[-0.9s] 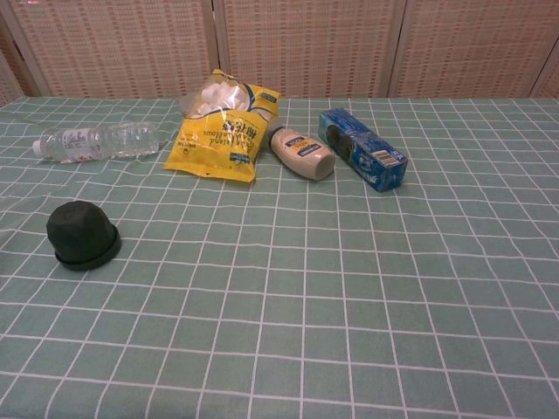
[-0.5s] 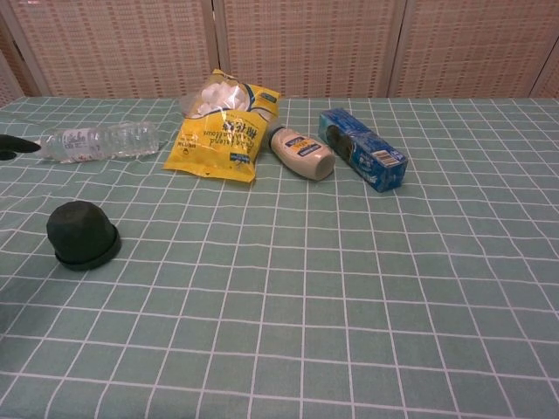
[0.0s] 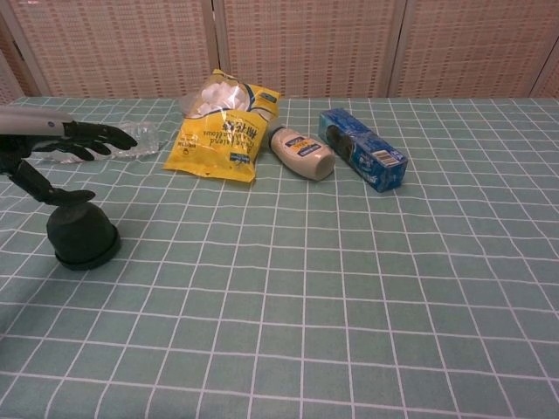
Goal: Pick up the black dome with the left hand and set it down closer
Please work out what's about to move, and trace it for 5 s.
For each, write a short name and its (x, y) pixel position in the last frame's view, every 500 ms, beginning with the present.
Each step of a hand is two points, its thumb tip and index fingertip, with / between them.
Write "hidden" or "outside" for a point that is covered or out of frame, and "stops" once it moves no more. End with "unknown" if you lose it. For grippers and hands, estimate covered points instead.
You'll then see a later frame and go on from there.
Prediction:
black dome cup: (80, 231) (80, 231) (80, 231) (80, 231) (78, 233) (76, 233) (89, 203) (98, 83) (100, 88) (77, 174) (25, 162)
round black tray: (88, 246) (88, 246) (88, 246) (88, 246) (85, 248) (82, 248) (99, 216) (125, 85) (132, 90) (98, 185) (34, 170)
left robot hand: (95, 195)/(137, 144) (83, 220)/(138, 182) (76, 239)/(130, 206) (74, 249)/(119, 214) (70, 253)/(113, 223) (68, 250)/(108, 224) (80, 216)/(118, 189) (89, 74)/(118, 54) (94, 82)/(126, 58) (68, 188)/(113, 156) (12, 179)/(58, 146)

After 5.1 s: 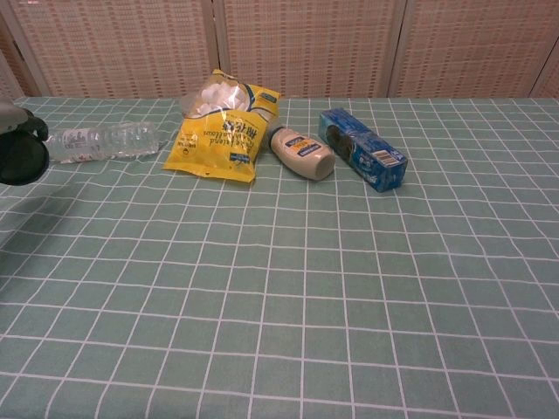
black dome cup: (14, 155) (52, 182) (71, 206) (47, 216) (52, 222) (56, 217) (58, 216) (59, 216) (65, 202) (29, 190) (7, 195)
round black tray: (20, 161) (66, 195) (89, 220) (59, 230) (62, 235) (64, 231) (65, 230) (66, 230) (72, 229) stops
left robot hand: (0, 171)/(45, 138) (45, 203)/(86, 168) (60, 222)/(105, 191) (38, 234)/(83, 204) (42, 242)/(87, 209) (43, 239)/(93, 198) (42, 230)/(98, 183) (42, 226)/(89, 187) (44, 211)/(86, 179) (18, 200)/(45, 167) (0, 201)/(18, 161)

